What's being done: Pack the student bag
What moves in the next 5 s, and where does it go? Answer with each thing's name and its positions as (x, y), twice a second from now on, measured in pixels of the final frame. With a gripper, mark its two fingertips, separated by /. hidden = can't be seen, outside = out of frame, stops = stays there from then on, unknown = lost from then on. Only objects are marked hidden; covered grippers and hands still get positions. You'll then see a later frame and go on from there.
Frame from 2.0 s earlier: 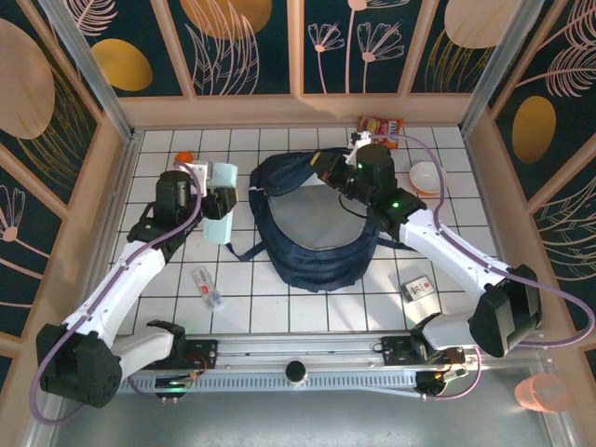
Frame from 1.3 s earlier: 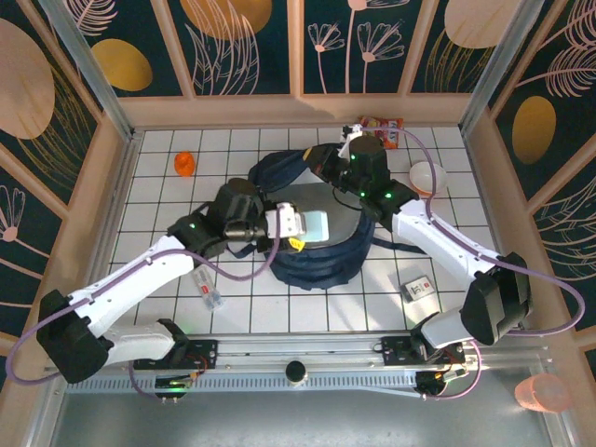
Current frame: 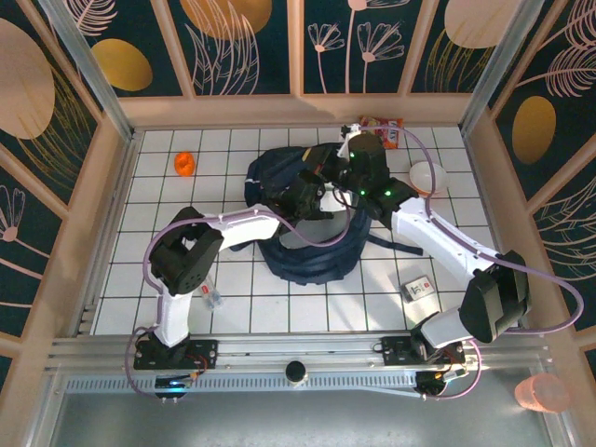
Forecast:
navy blue backpack: (309, 213) (300, 220) (293, 223) (297, 215) (299, 214) (299, 214) (299, 214) (299, 214) (300, 213) (302, 211) (307, 211)
clear plastic compass case: (207, 288) (207, 288) (207, 288) (207, 288) (207, 288) (206, 288) (214, 267) (242, 241) (286, 225) (306, 222) (319, 223)
robot's left gripper: (325, 180)/(329, 203) (303, 180)/(320, 211) (253, 232)/(282, 241) (219, 251)/(249, 240) (199, 287)/(220, 267) (195, 300)/(212, 283) (203, 292)/(211, 285) (236, 232)/(237, 231) (290, 231)/(292, 230) (296, 217)/(307, 206) (274, 224)/(287, 214)

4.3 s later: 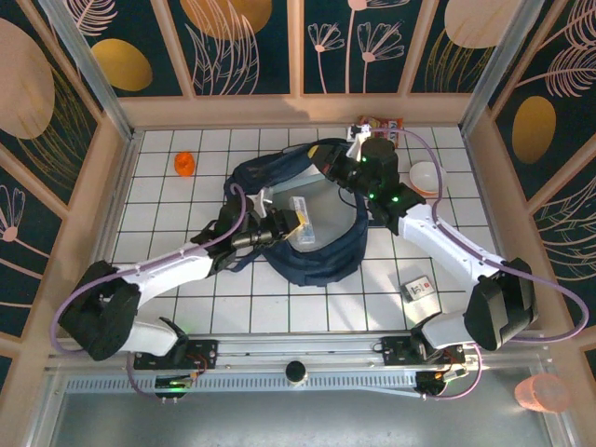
navy blue backpack: (301, 211) (303, 210) (313, 211) (314, 210) (315, 210) (315, 210) (316, 210) (316, 210) (313, 211) (306, 210) (301, 209)
clear plastic compass case: (303, 221) (312, 223) (330, 223) hidden hidden hidden hidden hidden hidden hidden hidden
robot's left gripper: (299, 222)/(302, 219) (285, 224)/(297, 212) (245, 209)/(262, 210) (244, 221)/(264, 223) (242, 213)/(262, 214) (264, 221)/(281, 223) (275, 233)/(281, 233) (275, 228)/(275, 228) (297, 250)/(297, 250) (309, 262)/(309, 262) (320, 235)/(325, 259)
robot's right gripper: (311, 152)/(311, 152) (312, 153)/(312, 153) (332, 167)/(332, 168) (352, 238)/(353, 239) (369, 208)/(382, 215) (343, 233)/(356, 237) (345, 245)/(356, 250) (351, 249)/(356, 252) (350, 243)/(352, 246) (343, 228)/(346, 231) (343, 203)/(349, 208)

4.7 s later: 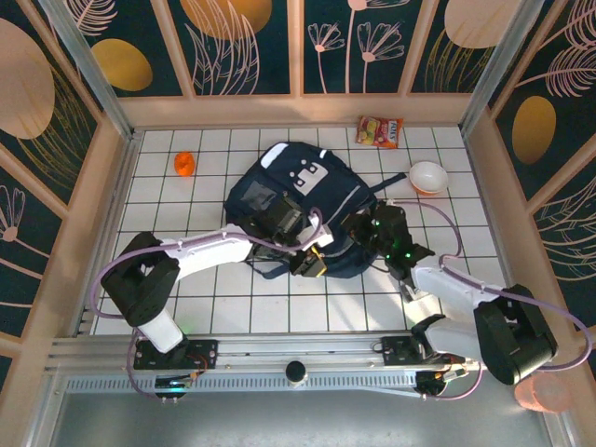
robot's left gripper: (321, 263)/(324, 269) (296, 219)/(303, 249) (300, 223)/(299, 257) (310, 233)/(310, 234) (313, 218)/(313, 218) (313, 220)/(313, 220) (313, 218)/(313, 219) (318, 217)/(318, 217) (320, 216)/(320, 216) (318, 215)/(318, 215) (288, 215)/(291, 222)
robot's right gripper: (344, 222)/(347, 224) (345, 210)/(354, 214) (350, 225)/(360, 229) (353, 222)/(363, 224) (334, 239)/(350, 237) (334, 233)/(349, 229) (332, 229)/(346, 226) (332, 225)/(347, 227) (341, 226)/(345, 226) (355, 222)/(355, 222) (322, 242)/(322, 242)

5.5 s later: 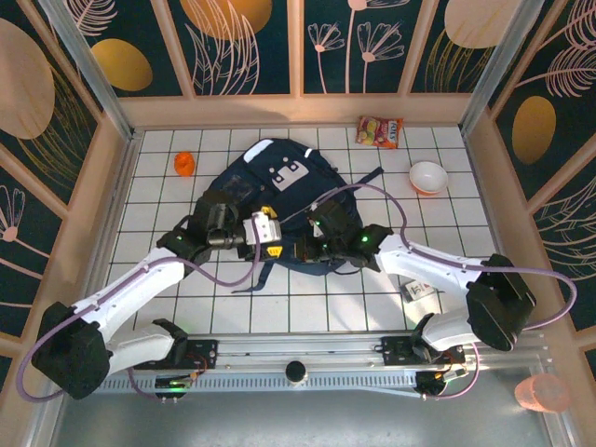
robot's left gripper: (275, 217)/(279, 246) (289, 232)/(288, 250) (289, 233)/(289, 233) (279, 235)/(279, 235) (283, 234)/(283, 234) (286, 235)/(286, 235) (285, 215)/(291, 242) (292, 226)/(292, 226) stops
robot's right gripper: (298, 252)/(298, 252) (300, 251)/(300, 251) (316, 241)/(316, 241) (320, 242)/(325, 242) (309, 229)/(320, 233) (313, 216)/(318, 221) (310, 208)/(310, 208) (311, 207)/(318, 211) (321, 229)/(334, 221) (307, 235)/(310, 231) (307, 233)/(307, 233)

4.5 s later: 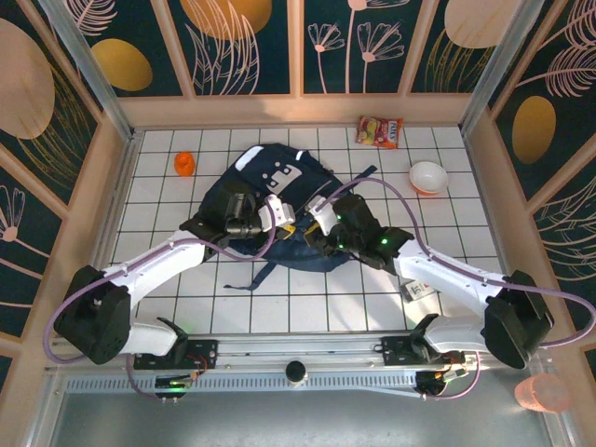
robot's left gripper: (293, 225)/(293, 225) (293, 223)/(294, 225) (291, 228)/(294, 244) (289, 235)/(289, 235) (276, 226)/(281, 248) (300, 239)/(302, 246) (281, 243)/(281, 243) (249, 222)/(259, 246) (290, 246)/(291, 249) (260, 233)/(265, 250) (293, 241)/(295, 252)
robot's right gripper: (307, 235)/(310, 232) (307, 234)/(307, 233) (307, 241)/(307, 241) (333, 234)/(333, 234) (320, 245)/(320, 245) (315, 246)/(315, 246) (337, 232)/(337, 232) (307, 252)/(307, 252) (308, 251)/(308, 251) (313, 249)/(313, 249) (307, 252)/(307, 252)

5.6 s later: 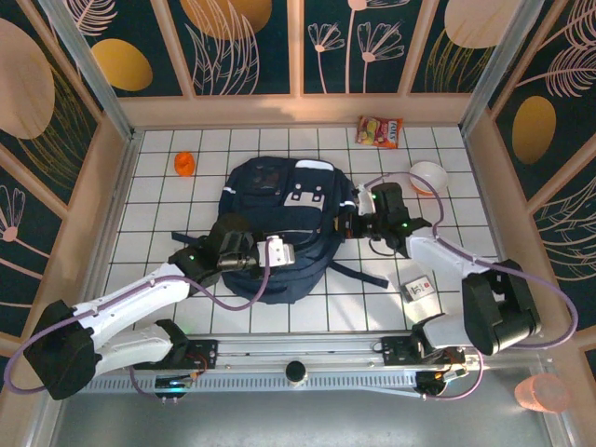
robot's left gripper: (291, 254)/(291, 254) (290, 254)/(290, 254) (282, 241)/(286, 264) (272, 240)/(276, 266) (281, 226)/(286, 251) (267, 230)/(277, 255) (273, 235)/(276, 262) (276, 240)/(277, 245) (271, 240)/(271, 240) stops
robot's right gripper: (338, 223)/(338, 223) (339, 221)/(339, 221) (351, 193)/(364, 194) (369, 197)/(386, 192) (368, 205)/(384, 198) (363, 213)/(378, 206) (362, 212)/(377, 205) (361, 213)/(376, 205) (333, 234)/(346, 221) (315, 237)/(322, 218) (315, 232)/(318, 216)

